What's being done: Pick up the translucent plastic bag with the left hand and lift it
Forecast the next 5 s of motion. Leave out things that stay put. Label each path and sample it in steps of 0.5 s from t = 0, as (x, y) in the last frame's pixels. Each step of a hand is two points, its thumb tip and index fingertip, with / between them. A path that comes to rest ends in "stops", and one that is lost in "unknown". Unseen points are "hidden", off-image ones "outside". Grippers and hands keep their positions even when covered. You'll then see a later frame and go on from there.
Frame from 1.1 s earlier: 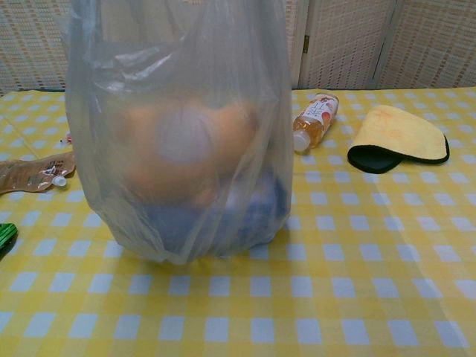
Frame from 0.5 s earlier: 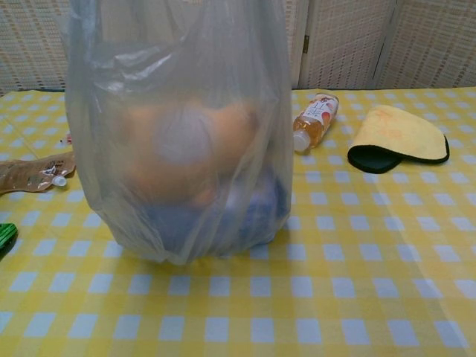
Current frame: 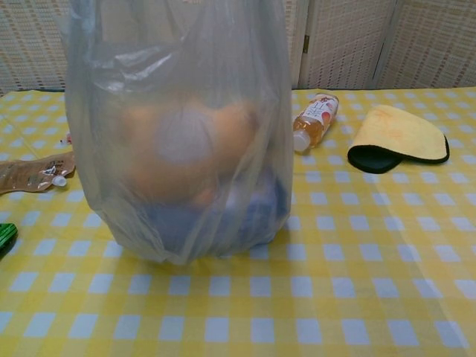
translucent plastic bag with items: (179, 126) (179, 126) (179, 126) (181, 127) (186, 130) (188, 131) (190, 132) (191, 132) (192, 134) (194, 137) (195, 140)

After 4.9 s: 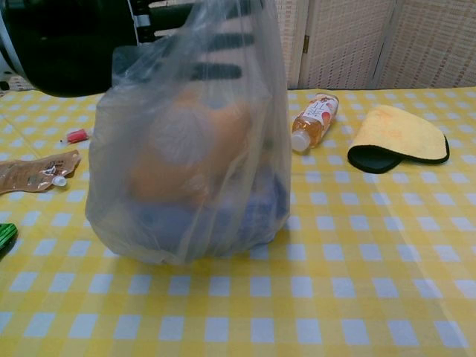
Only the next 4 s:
translucent plastic bag with items: (195, 140) (196, 141) (199, 136) (202, 130) (205, 125) (206, 130) (208, 137) (201, 134) (173, 90)
left black robot hand: (167, 0)/(249, 0) (182, 0)/(260, 0) (190, 0)/(266, 0) outside outside outside outside outside outside

